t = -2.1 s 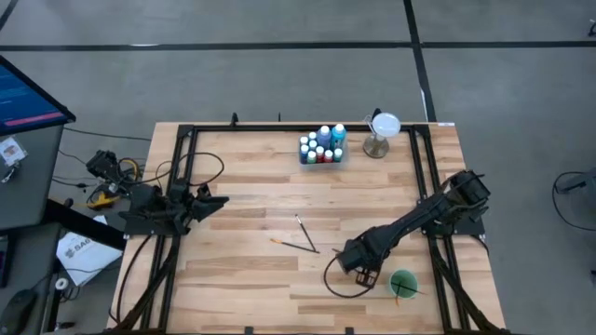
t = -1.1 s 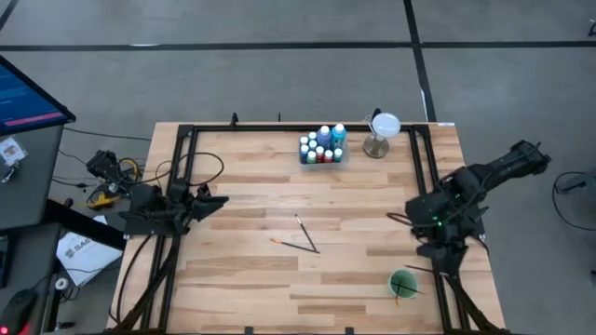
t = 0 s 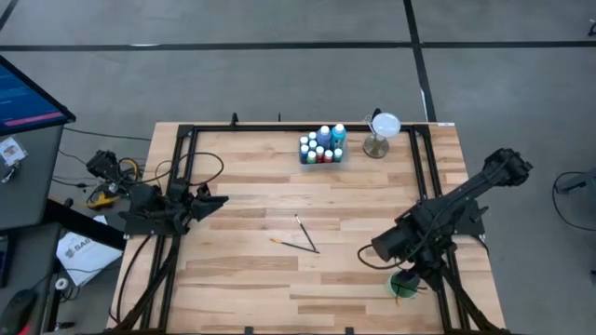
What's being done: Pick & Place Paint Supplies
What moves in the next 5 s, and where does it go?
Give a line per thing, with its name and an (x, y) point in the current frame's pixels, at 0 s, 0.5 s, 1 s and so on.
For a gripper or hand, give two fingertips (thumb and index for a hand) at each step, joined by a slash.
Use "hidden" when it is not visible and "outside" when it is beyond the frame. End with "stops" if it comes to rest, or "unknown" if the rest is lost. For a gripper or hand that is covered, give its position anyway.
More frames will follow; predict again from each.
white-tipped black paintbrush: (306, 234) (306, 234) (306, 234) (306, 234) (306, 234) (306, 234) (306, 234) (312, 229) (321, 222) (340, 220) (377, 234)
robot's right gripper: (437, 291)/(438, 291) (426, 287)/(433, 282) (342, 244)/(346, 243) (303, 216)/(309, 214) (293, 213)/(298, 207) (294, 211)/(299, 205) (293, 211)/(298, 205) (297, 220)/(302, 215) (307, 217)/(307, 217) (311, 195)/(311, 195) (371, 207)/(371, 207)

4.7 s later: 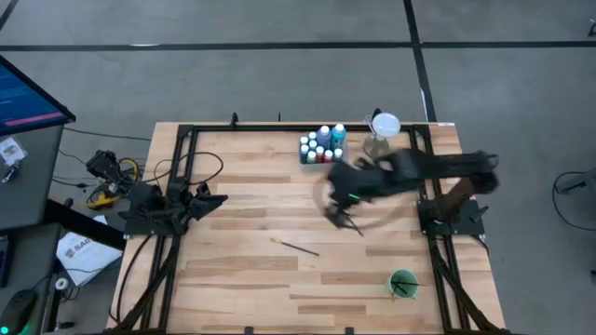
white-tipped black paintbrush: (349, 221) (395, 244) (407, 262) (401, 273) (397, 283) stops
robot's right gripper: (327, 194)/(327, 194) (386, 222)/(386, 222) (401, 242)/(401, 242) (404, 252)/(404, 252) (404, 265)/(405, 258) (365, 250)/(369, 237) (273, 235)/(278, 221) (260, 243)/(263, 230) (272, 246)/(275, 234) (280, 241)/(281, 239) (279, 235)/(279, 235)

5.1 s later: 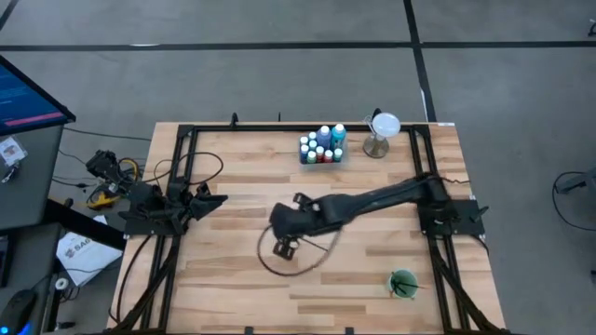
orange-tipped black paintbrush: (306, 241) (357, 251) (411, 281) (399, 277) (397, 275) (401, 283) (403, 288) stops
robot's right gripper: (279, 229)/(279, 229) (339, 238)/(339, 238) (410, 270)/(410, 270) (396, 270)/(396, 270) (390, 267)/(390, 267) (398, 278)/(398, 276) (398, 282)/(400, 272) (406, 242)/(406, 232) (394, 170)/(394, 170) (380, 167)/(380, 167) (407, 173)/(407, 173)

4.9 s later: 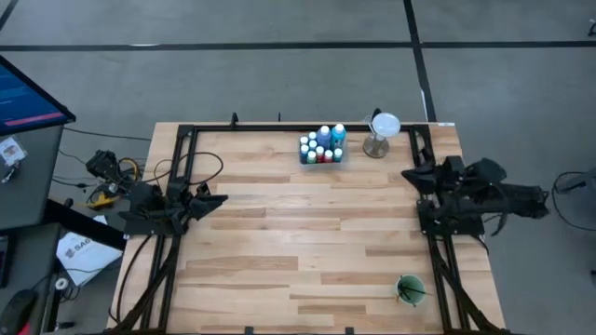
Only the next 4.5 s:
human hand: outside outside outside outside outside outside outside (0, 328)/(13, 314) (1, 315)/(15, 300) (0, 314)/(10, 300)
robot's right gripper: (399, 173)/(399, 173) (392, 181)/(392, 181) (378, 189)/(378, 189) stops

